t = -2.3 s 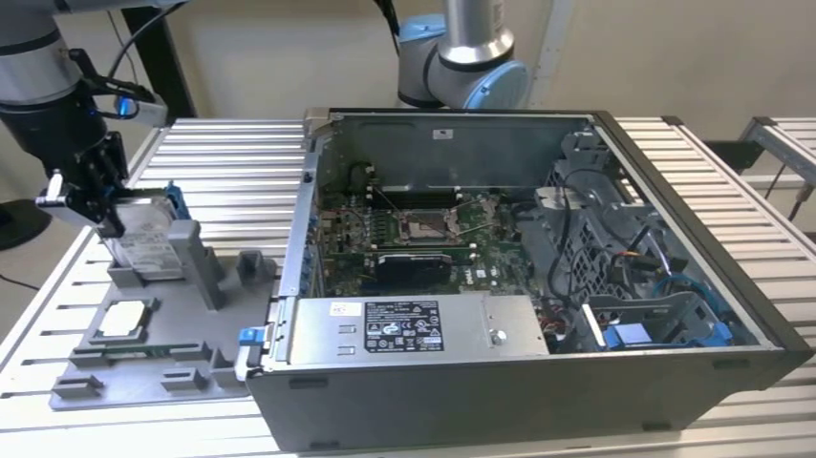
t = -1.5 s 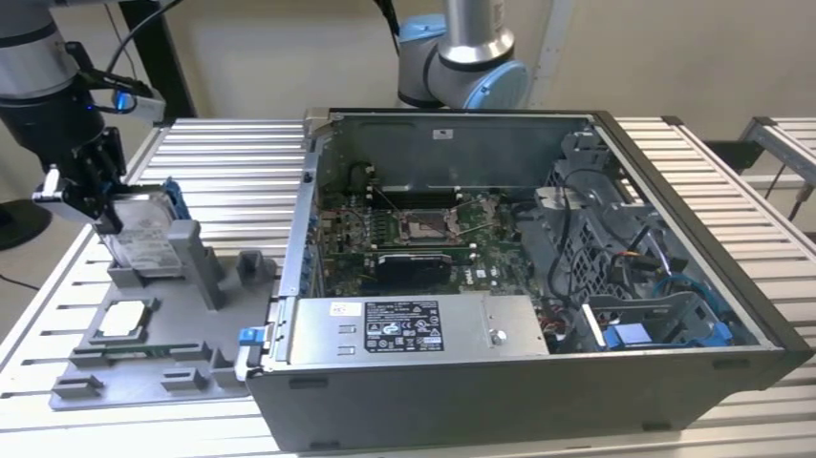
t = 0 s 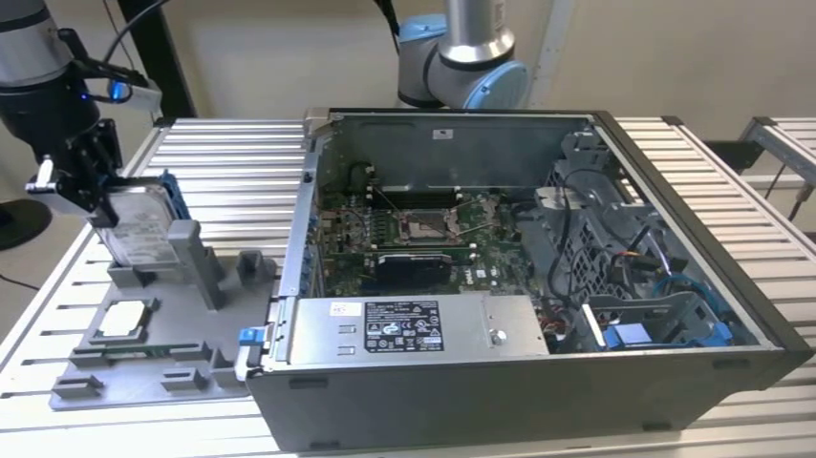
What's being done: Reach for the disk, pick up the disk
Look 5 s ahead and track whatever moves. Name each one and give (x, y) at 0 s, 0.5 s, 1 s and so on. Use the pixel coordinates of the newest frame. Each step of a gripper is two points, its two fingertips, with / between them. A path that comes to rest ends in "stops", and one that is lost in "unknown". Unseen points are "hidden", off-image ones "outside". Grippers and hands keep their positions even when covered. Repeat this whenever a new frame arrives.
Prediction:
hard disk in blue caddy: (149, 225) (147, 222) (145, 219) (143, 216) (140, 214) (138, 210) (136, 207) (135, 204) (134, 200) (132, 196) (130, 192)
black robot gripper: (105, 226)/(110, 216) (103, 224)/(108, 213) (101, 221)/(106, 210) (99, 217)/(104, 207) (97, 214)/(102, 204) (95, 211)/(100, 201) (93, 208)/(98, 198) (91, 204)/(96, 194) (89, 200)/(94, 190) (86, 196)/(91, 186) (83, 192)/(88, 182)

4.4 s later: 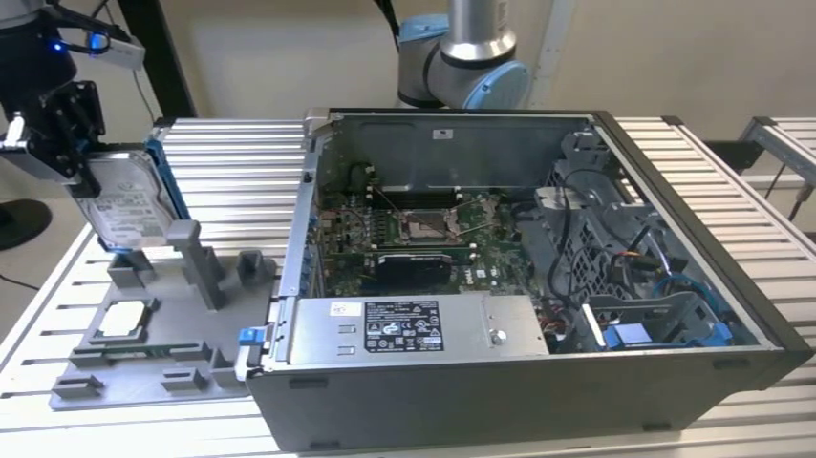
hard disk in blue caddy: (133, 197) (130, 193) (128, 188) (126, 184) (123, 179) (120, 174) (117, 168) (113, 162) (109, 155) (106, 149) (102, 142)
black robot gripper: (87, 197)/(92, 187) (84, 193)/(89, 183) (81, 188)/(87, 178) (77, 183)/(83, 173) (73, 178)/(80, 168) (70, 172)/(76, 162) (67, 167)/(73, 156) (63, 160)/(69, 150) (59, 153)/(66, 143) (55, 147)/(62, 136) (50, 139)/(58, 129)

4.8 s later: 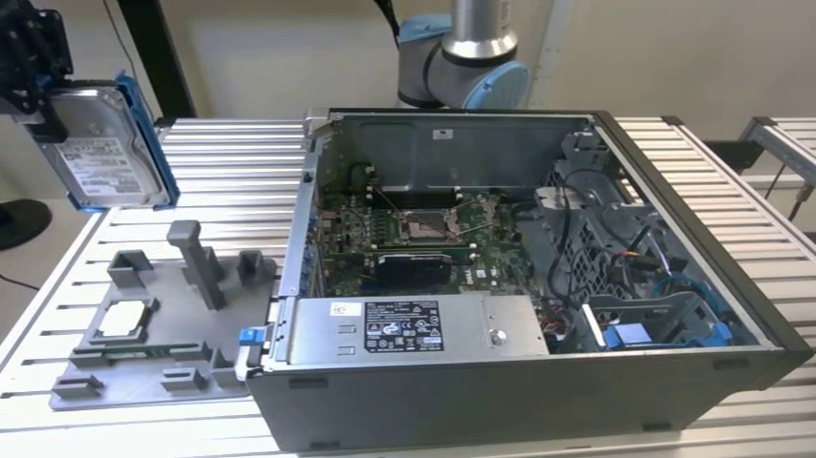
hard disk in blue caddy: (103, 145) (100, 138) (96, 131) (92, 124) (88, 117) (84, 109) (79, 100) (75, 90) (70, 82) (67, 75) (63, 68)
black robot gripper: (52, 142)/(60, 132) (48, 135)/(56, 125) (43, 127)/(51, 118) (38, 120)/(47, 111) (34, 112)/(43, 103) (28, 104)/(37, 95) (22, 95)/(31, 86) (16, 86)/(25, 77) (12, 77)/(20, 69) (8, 69)/(16, 60) (4, 60)/(12, 52)

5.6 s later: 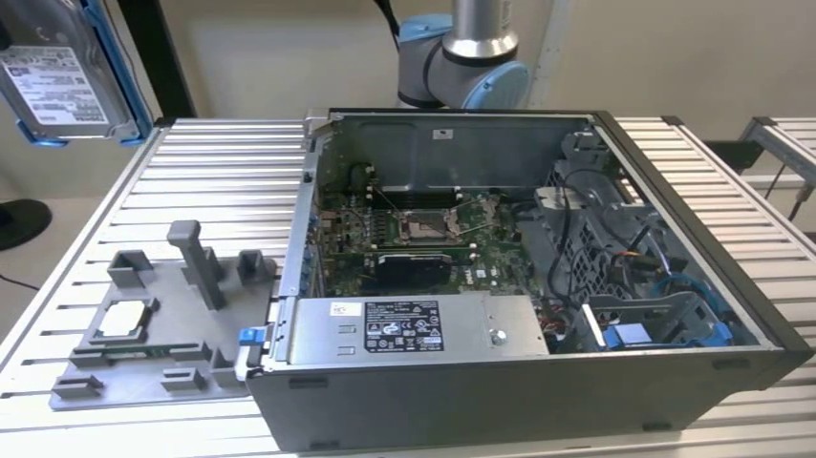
hard disk in blue caddy: (59, 60) (57, 56) (55, 53) (53, 50) (56, 48) (62, 48) (69, 48) (75, 48) (82, 48) (89, 48) (96, 48)
black robot gripper: (0, 50)/(6, 42) (0, 46)/(4, 39) (0, 43)/(3, 35) (0, 39)/(1, 32) (2, 38)/(4, 31) (6, 38)/(11, 31) (10, 38)/(18, 31) (14, 38)/(24, 31) (22, 38)/(32, 31) (30, 38)/(39, 31) (37, 38)/(47, 31)

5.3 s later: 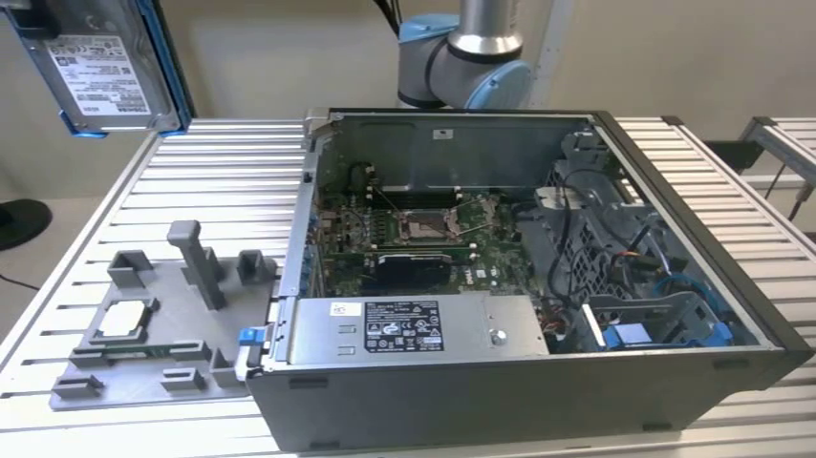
hard disk in blue caddy: (101, 48) (108, 48) (115, 48) (123, 48) (132, 48) (141, 48) (150, 48) (158, 48) (167, 48) (176, 48) (184, 48)
black robot gripper: (42, 38)/(51, 31) (49, 38)/(58, 31) (56, 38)/(65, 31) (66, 38)/(75, 31) (76, 39)/(84, 31) (86, 39)/(94, 32) (96, 39)/(104, 32) (106, 39)/(114, 32) (116, 39)/(124, 32) (127, 39)/(134, 32) (136, 39)/(143, 32)

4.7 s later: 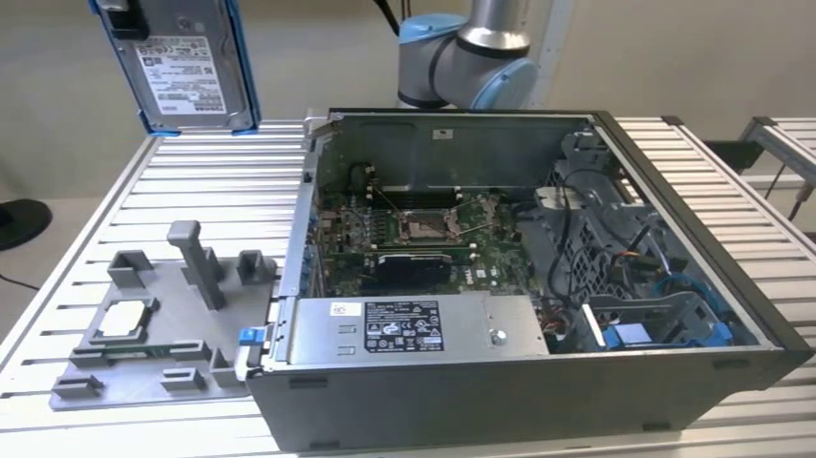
hard disk in blue caddy: (180, 48) (187, 48) (196, 48) (206, 48) (217, 48) (231, 48) (246, 48) (259, 48) (270, 48) (281, 48) (291, 48)
black robot gripper: (131, 39)/(138, 32) (139, 39)/(146, 32) (149, 39)/(156, 32) (161, 39)/(168, 32) (173, 39)/(180, 32) (190, 39)/(195, 32) (206, 39)/(211, 32) (221, 39)/(226, 32) (233, 39)/(238, 32) (245, 39)/(249, 32) (256, 39)/(260, 32)

